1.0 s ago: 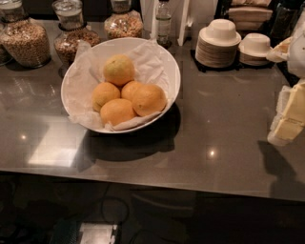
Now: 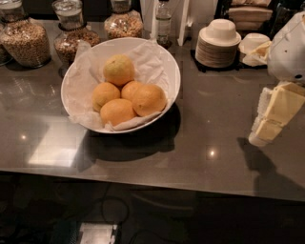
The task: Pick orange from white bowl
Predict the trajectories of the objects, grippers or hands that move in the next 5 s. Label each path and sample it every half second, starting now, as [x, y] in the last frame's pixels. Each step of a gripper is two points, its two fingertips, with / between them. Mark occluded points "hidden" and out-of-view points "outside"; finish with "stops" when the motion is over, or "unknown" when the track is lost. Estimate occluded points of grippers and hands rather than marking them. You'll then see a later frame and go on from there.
robot gripper: [255, 142]/[244, 61] [215, 127]/[207, 47] [154, 105]/[147, 22] [149, 103]/[147, 23] [134, 98]/[143, 26] [120, 99]/[142, 38] [111, 105]/[139, 51] [111, 106]/[141, 55] [112, 110]/[146, 64] [116, 113]/[151, 72] [116, 115]/[152, 76]

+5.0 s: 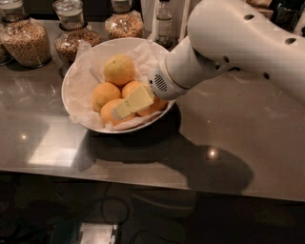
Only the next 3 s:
large orange: [151, 101] [151, 101] [151, 101] [149, 99] [150, 82] [157, 69] [172, 71]
robot gripper: [116, 115]/[152, 76] [123, 115]/[153, 81] [130, 115]/[153, 86] [133, 111]/[152, 87] [133, 92]/[150, 71] [140, 80]/[154, 55] [158, 85]/[170, 51]

